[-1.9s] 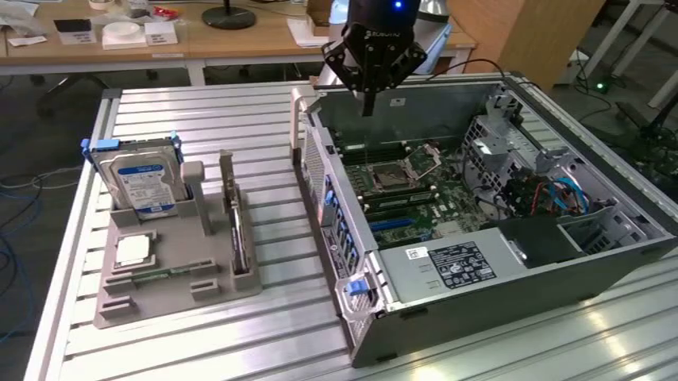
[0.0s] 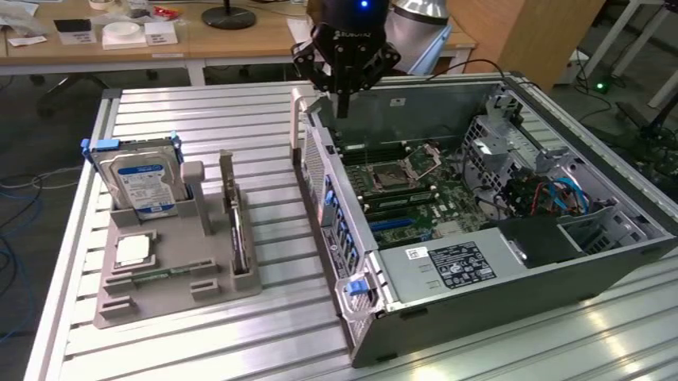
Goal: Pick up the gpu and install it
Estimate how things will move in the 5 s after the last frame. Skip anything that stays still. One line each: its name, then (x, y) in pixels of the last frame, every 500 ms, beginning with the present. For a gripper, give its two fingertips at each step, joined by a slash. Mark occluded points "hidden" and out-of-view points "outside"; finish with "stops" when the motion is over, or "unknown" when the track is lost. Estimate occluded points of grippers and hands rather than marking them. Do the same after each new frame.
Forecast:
black robot gripper: (340, 116)/(345, 116) (333, 117)/(338, 117) (326, 119)/(332, 119) (319, 119)/(324, 119) (311, 120)/(317, 120) (304, 121)/(309, 121) (293, 121)/(299, 121) (282, 122)/(288, 122) (272, 123)/(278, 123) (262, 124)/(268, 124) (252, 126)/(258, 126)

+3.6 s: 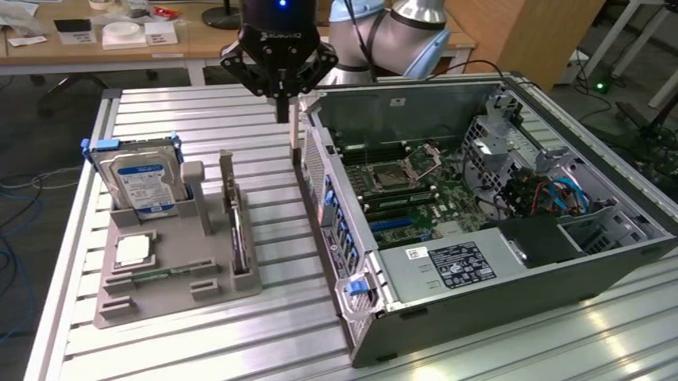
black robot gripper: (280, 122)/(286, 122) (270, 123)/(276, 123) (260, 125)/(266, 125) (250, 126)/(256, 126) (240, 128)/(246, 128) (229, 130)/(236, 130) (219, 132)/(226, 132) (210, 135)/(217, 134) stops

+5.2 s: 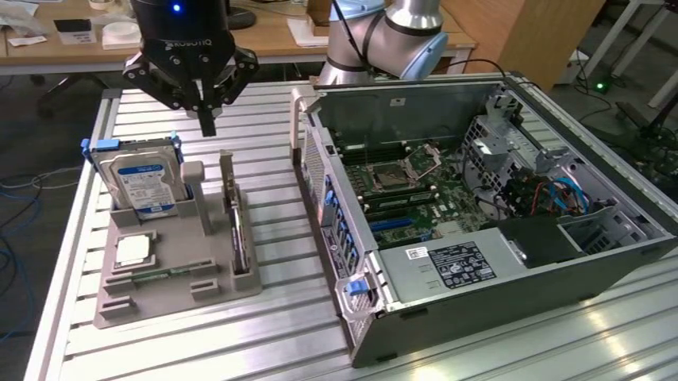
black robot gripper: (206, 135)/(213, 134) (198, 135)/(220, 133) (191, 135)/(226, 132) (184, 135)/(233, 131) (182, 138)/(236, 133) (183, 143)/(237, 138) (184, 147)/(238, 141) (185, 150)/(238, 145) (186, 154)/(238, 149) (187, 159)/(239, 153) (188, 164)/(240, 157)

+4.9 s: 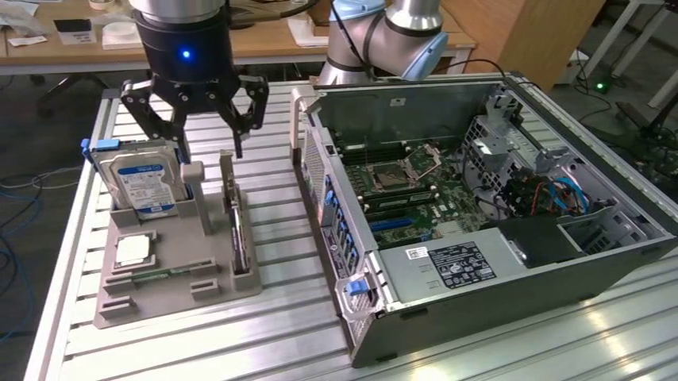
black robot gripper: (188, 163)/(239, 157) (188, 166)/(240, 160) (189, 170)/(240, 162) (190, 173)/(241, 166) (191, 176)/(241, 169) (192, 179)/(242, 172) (193, 182)/(242, 175) (194, 186)/(243, 179) (195, 190)/(244, 184) (196, 195)/(245, 187) (198, 198)/(246, 191)

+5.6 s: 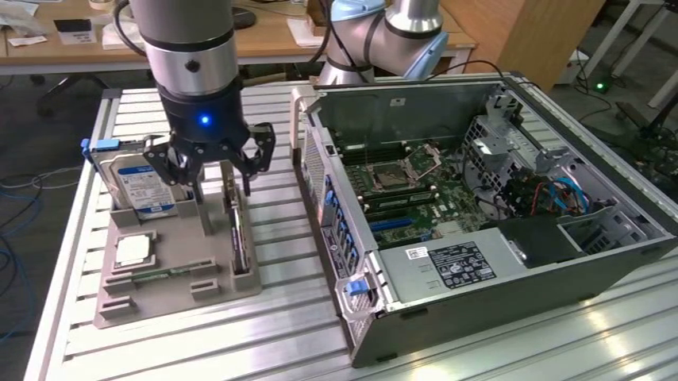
black robot gripper: (199, 203)/(248, 195) (201, 207)/(249, 198) (202, 211)/(250, 201) (203, 214)/(251, 205) (205, 217)/(251, 208) (206, 220)/(252, 210) (207, 223)/(253, 214) (209, 227)/(253, 218) (210, 230)/(254, 221) (212, 234)/(255, 225) (213, 237)/(255, 228)

